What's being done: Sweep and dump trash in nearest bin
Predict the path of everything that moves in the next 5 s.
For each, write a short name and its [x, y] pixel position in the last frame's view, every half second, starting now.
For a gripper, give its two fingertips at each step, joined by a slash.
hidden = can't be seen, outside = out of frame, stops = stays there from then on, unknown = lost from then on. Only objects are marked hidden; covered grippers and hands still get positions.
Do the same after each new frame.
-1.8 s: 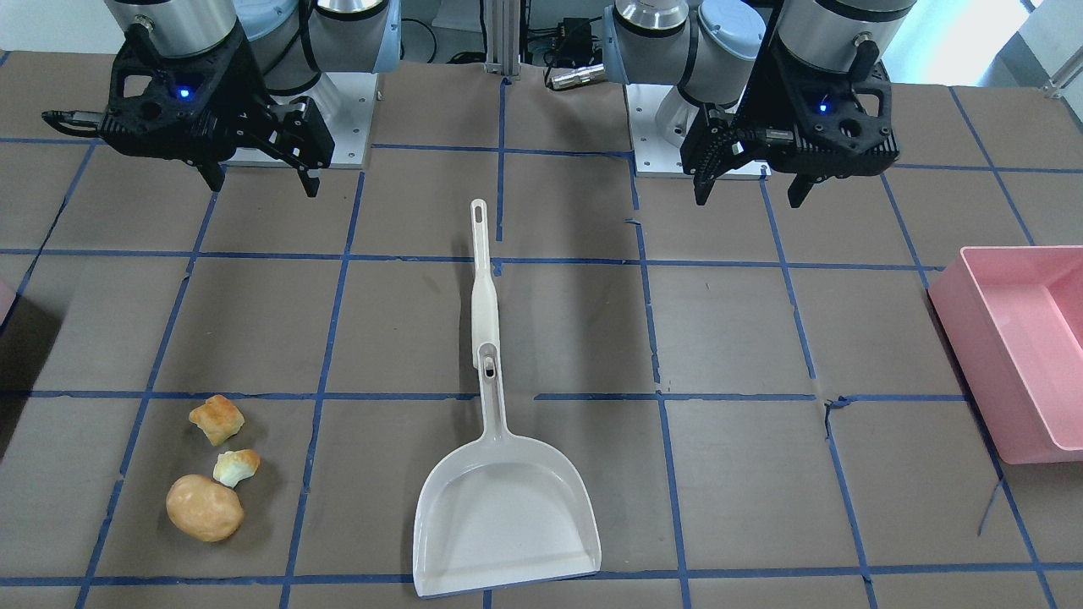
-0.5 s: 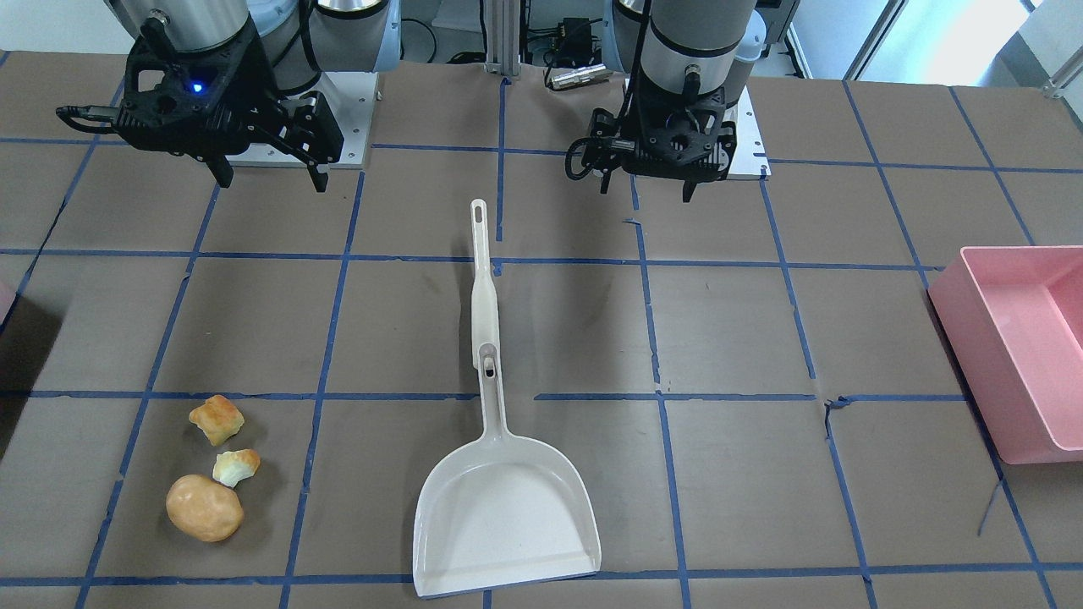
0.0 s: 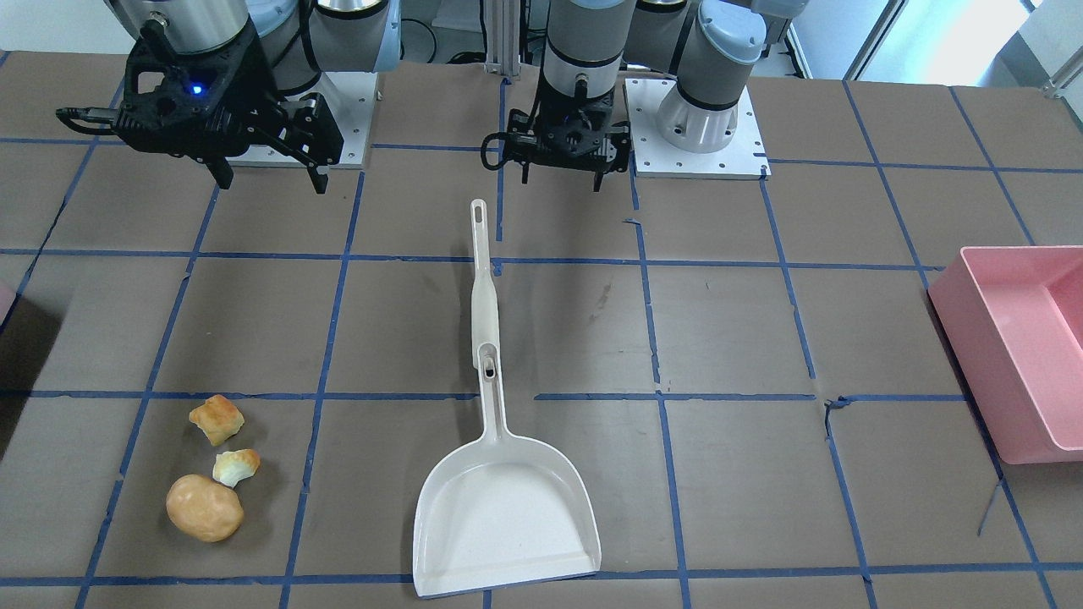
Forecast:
white hand brush: [484, 289] [484, 289] [484, 289] [484, 289] [484, 289] [481, 289] [471, 290] [461, 291] [476, 277] [509, 253] [560, 263]
robot's left gripper: [590, 189]/[526, 182] [533, 203]/[473, 193] [511, 228]/[454, 217] [509, 239]/[455, 230] [507, 243]/[458, 234] [500, 245]/[463, 239] [491, 244]/[468, 240] [484, 239]/[468, 236] [494, 221]/[478, 218] [535, 194]/[519, 191] [571, 178]/[554, 175]
robot's right gripper: [320, 189]/[233, 184] [321, 190]/[234, 185] [320, 190]/[233, 185] [321, 190]/[234, 185] [320, 190]/[233, 186] [321, 191]/[234, 187] [320, 192]/[234, 187] [320, 192]/[233, 187] [321, 194]/[234, 189] [323, 216]/[236, 212] [376, 270]/[298, 274]

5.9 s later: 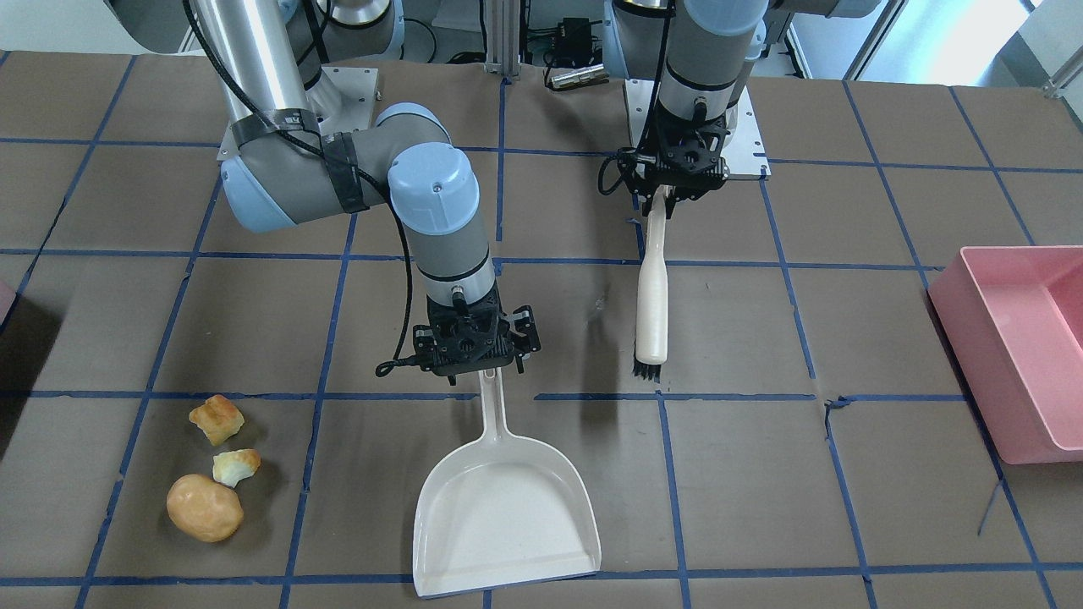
white hand brush: [652, 284] [667, 300] [682, 317] [697, 333] [698, 335] [689, 343] [651, 361] [585, 377] [515, 395] [448, 423] [388, 462]
white dustpan: [504, 496] [507, 497] [510, 498] [513, 499] [392, 484] [252, 459] [111, 425] [63, 421] [55, 431] [67, 443] [72, 447]
robot's left gripper: [662, 217]/[644, 215] [667, 241]/[649, 239] [688, 253]/[669, 252] [689, 253]/[671, 254] [687, 253]/[669, 255] [676, 259]/[658, 261] [632, 276]/[613, 278] [572, 291]/[552, 293] [511, 298]/[490, 300] [450, 328]/[428, 328] [410, 366]/[388, 365]
robot's right gripper: [518, 368]/[455, 379] [516, 379]/[460, 389] [510, 385]/[471, 392] [500, 391]/[478, 395] [419, 380]/[393, 386] [199, 324]/[170, 336] outside outside outside outside outside

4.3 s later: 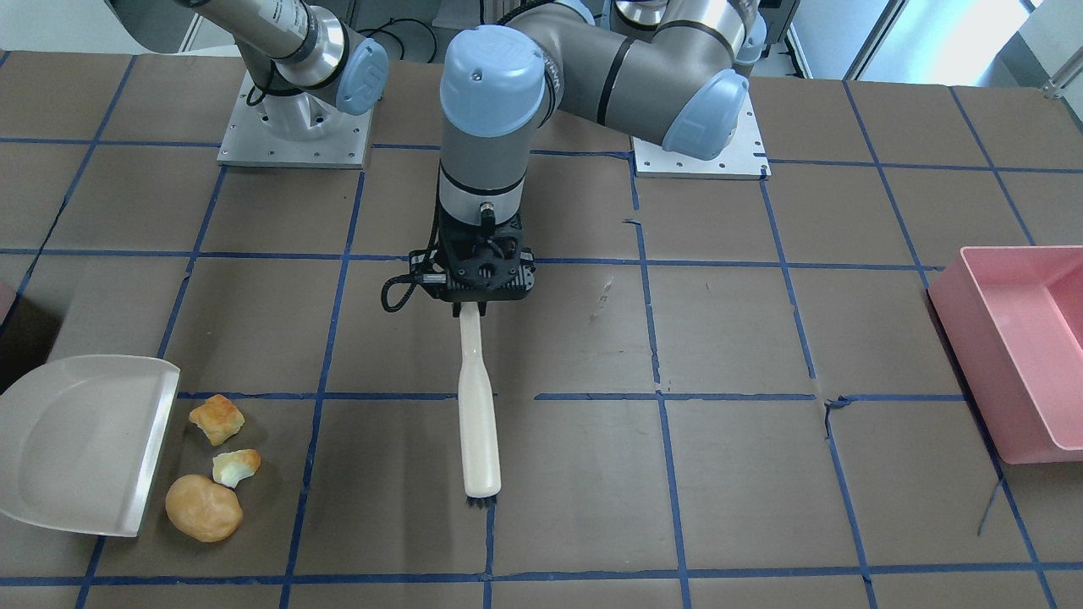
white hand brush: [477, 404] [418, 443] [358, 481] [310, 484] [287, 475] [274, 465] [259, 454] [241, 443] [223, 432] [208, 423] [198, 416]
white dustpan: [64, 442] [70, 445] [75, 449] [85, 454] [89, 456] stops
round brown potato: [203, 507] [203, 507] [203, 507] [203, 507] [202, 507] [200, 506] [194, 504] [177, 496] [159, 488] [145, 483] [134, 482]
golden bread chunk: [217, 418] [217, 418] [217, 418] [217, 418] [218, 418] [220, 418] [220, 418] [215, 416] [209, 415] [202, 411] [193, 403]
small pale bread chunk: [235, 465] [235, 465] [235, 465] [235, 465] [235, 465] [234, 465] [229, 464] [213, 459] [196, 454] [188, 452] hidden
robot's left gripper: [478, 313]/[457, 314] [431, 346]/[410, 346] [385, 385]/[363, 384] [337, 397]/[317, 394] [327, 391]/[307, 388] [317, 388]/[298, 385] [305, 374]/[287, 370] [283, 353]/[265, 349] [260, 352]/[241, 349] [248, 348]/[229, 346] [238, 345]/[219, 342]

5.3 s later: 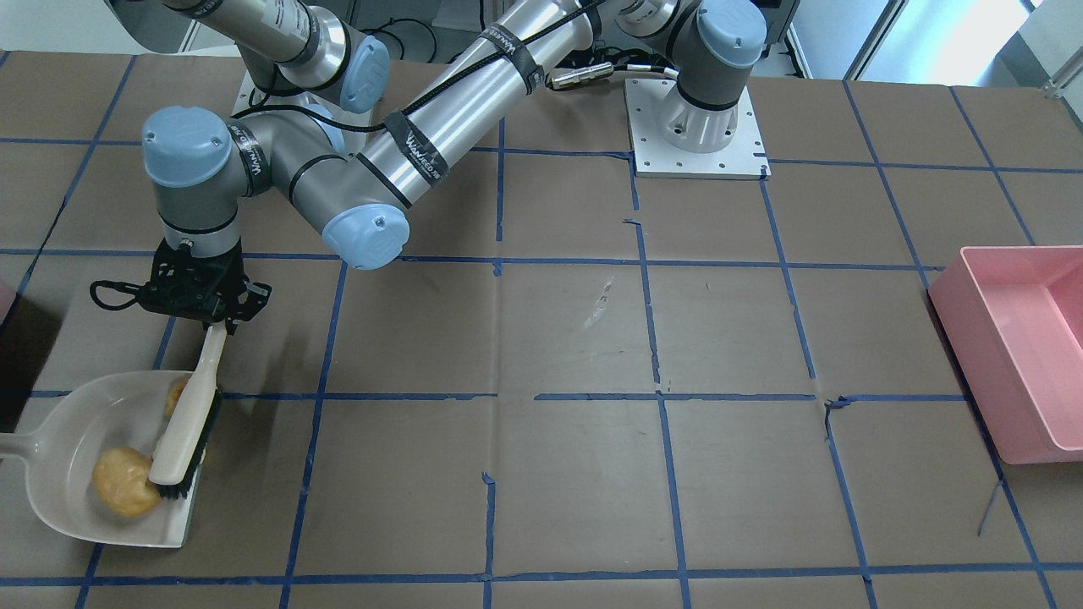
white hand brush: [191, 411] [181, 404] [170, 396] [161, 391] [157, 393] [155, 399] [160, 412] [164, 426] [271, 421] [394, 412] [518, 404]
round brown potato: [127, 480] [121, 482] [115, 484] [110, 487] [109, 492] [109, 494] [110, 490] [111, 486] hidden hidden hidden
robot's left gripper: [229, 335]/[210, 332] [216, 329]/[195, 326] [204, 319]/[184, 316] [199, 314]/[179, 311] [197, 312]/[176, 307] [204, 322]/[184, 317] [202, 327]/[181, 323] [204, 334]/[182, 330] [258, 369]/[234, 367] [396, 380]/[372, 381] [521, 325]/[501, 327]

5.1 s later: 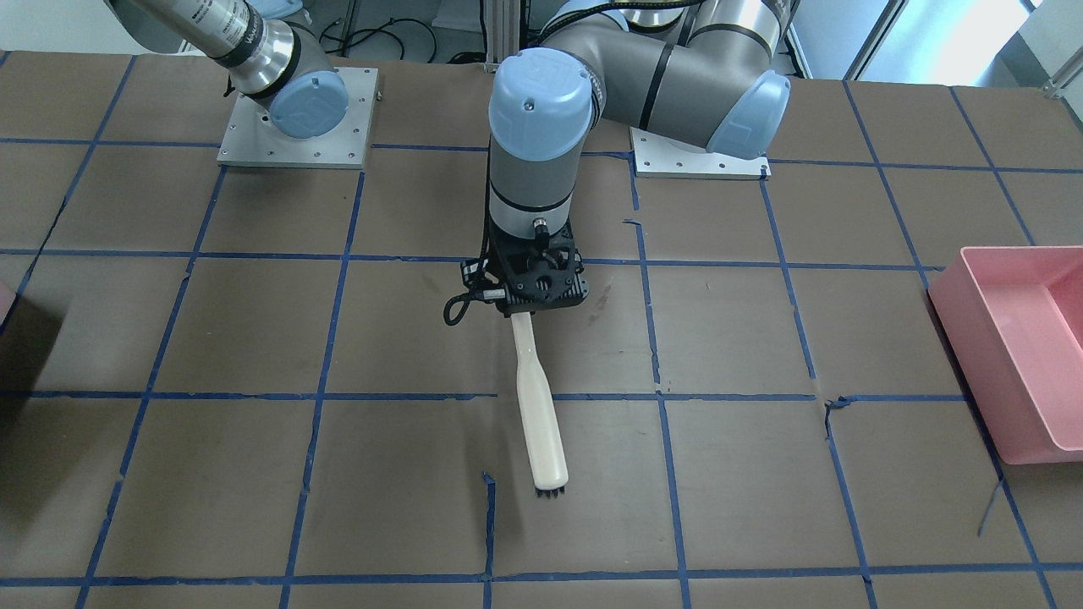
white hand brush: [536, 403] [516, 345] [503, 307] [503, 303] [503, 299] [502, 295] stops
white dustpan: hidden hidden hidden hidden hidden hidden hidden [0, 321] [42, 386] [90, 461] [223, 490]
robot's left gripper: [528, 312]/[508, 314] [533, 256]/[515, 257] [512, 235]/[495, 234] [514, 242]/[498, 240] [514, 238]/[498, 236] [514, 237]/[499, 236] [524, 239]/[492, 236] [532, 238]/[485, 234] [531, 238]/[475, 233] [584, 251]/[517, 251] [713, 232]/[637, 235]
robot's right gripper: outside outside outside outside outside outside outside outside outside [33, 320]/[0, 333] [198, 349]/[168, 358]

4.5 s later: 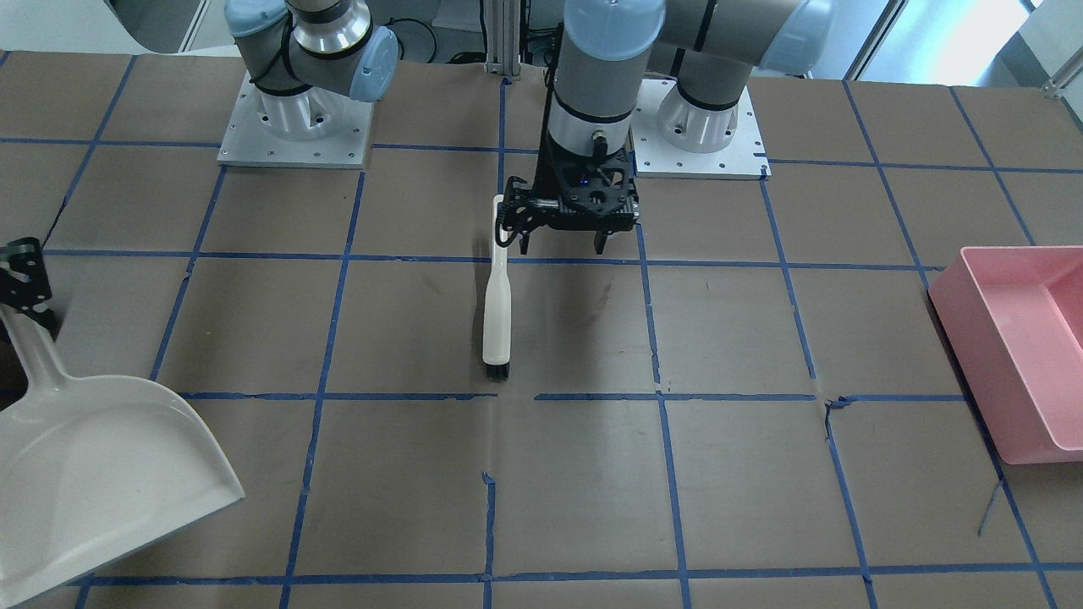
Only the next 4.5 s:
white dustpan: [93, 465] [230, 491] [356, 500] [475, 499] [506, 497] [501, 493] stops
robot's left gripper: [590, 251]/[522, 251] [720, 230]/[643, 233] [791, 191]/[710, 196] [807, 180]/[725, 185] [809, 187]/[727, 192] [808, 194]/[724, 195] [808, 196]/[724, 196] stops
robot's right gripper: [41, 322]/[8, 334] [207, 351]/[177, 359] [368, 381]/[340, 385] [487, 384]/[462, 387] [506, 389]/[482, 392] [500, 384]/[477, 387] [495, 380]/[465, 383] [500, 368]/[431, 373] [413, 287]/[331, 285] [362, 195]/[275, 189]

